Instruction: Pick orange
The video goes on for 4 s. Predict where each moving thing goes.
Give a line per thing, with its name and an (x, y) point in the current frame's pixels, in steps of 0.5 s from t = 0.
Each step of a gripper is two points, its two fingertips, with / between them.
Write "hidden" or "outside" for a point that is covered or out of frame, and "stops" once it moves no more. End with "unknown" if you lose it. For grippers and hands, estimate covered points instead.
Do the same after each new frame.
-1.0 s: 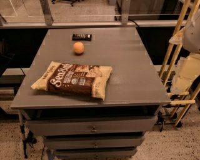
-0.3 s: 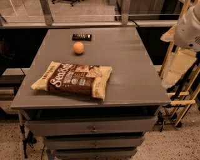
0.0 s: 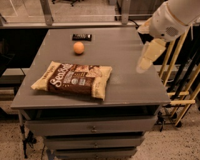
robot gripper: (140, 71)/(138, 31) (118, 62)/(123, 28) (116, 60)/(121, 26) (104, 56)/(109, 25) (90, 54)/(98, 28) (83, 55)/(92, 31) (77, 56)/(87, 33) (77, 55)/(84, 38) (76, 53)/(80, 42)

